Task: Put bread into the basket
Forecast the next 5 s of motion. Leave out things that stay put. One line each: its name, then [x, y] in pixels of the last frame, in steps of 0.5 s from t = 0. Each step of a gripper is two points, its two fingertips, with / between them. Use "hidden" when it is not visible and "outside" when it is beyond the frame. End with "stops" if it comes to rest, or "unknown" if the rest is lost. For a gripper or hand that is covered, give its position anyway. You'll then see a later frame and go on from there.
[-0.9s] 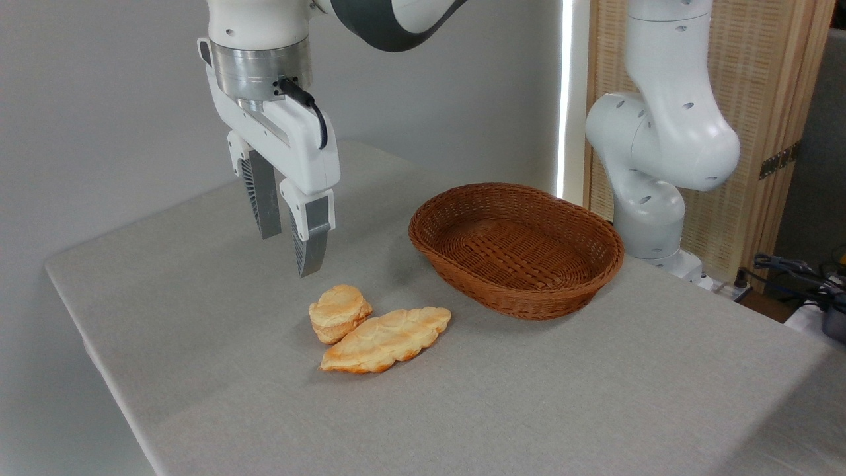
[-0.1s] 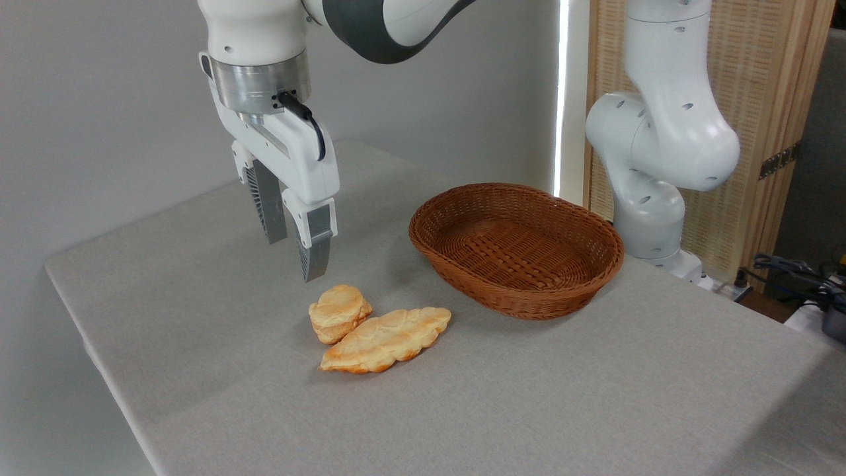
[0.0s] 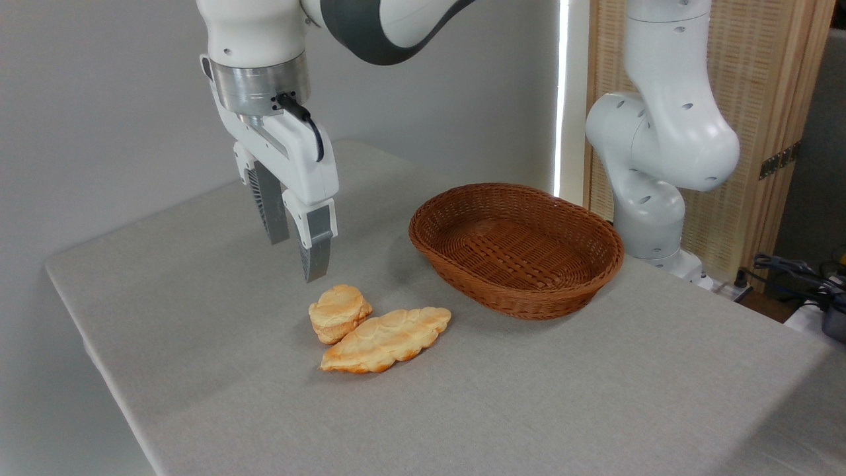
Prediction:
small round bread: [340, 313] [340, 313] [340, 313] [340, 313] [340, 313] [339, 313] [338, 312] [331, 301] [341, 261] [379, 226] [426, 213]
robot gripper: [316, 279]/[279, 242] [329, 287]/[304, 255] [345, 311]/[323, 282] [341, 326]/[322, 298] [341, 331]/[323, 303] [339, 330]/[324, 306] [337, 328]/[325, 308] [328, 312]/[315, 293] [342, 269]/[324, 251] [382, 233]/[361, 218] [430, 220]/[406, 206]

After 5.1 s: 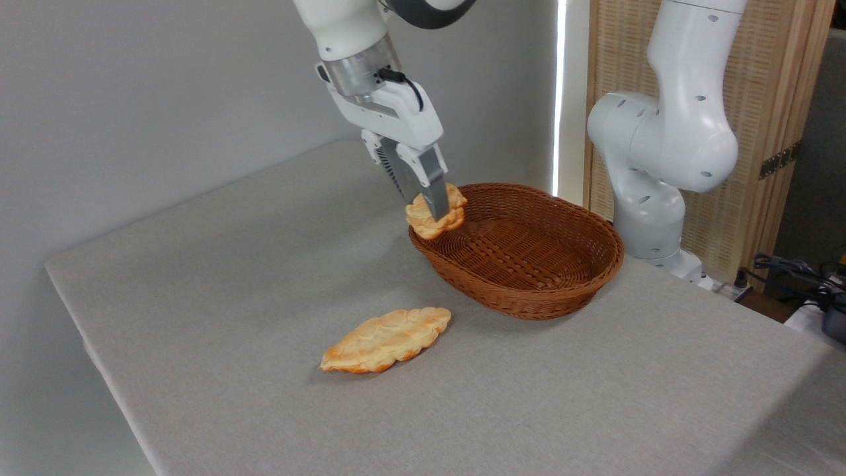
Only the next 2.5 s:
small round bread: [436, 212] [456, 213] [461, 222] [466, 232] [471, 239] [471, 239]
robot gripper: [440, 218]/[415, 205] [461, 221]/[438, 208] [443, 224]/[416, 208] [425, 226]/[394, 208] [404, 233]/[368, 211] [366, 254]/[322, 226]

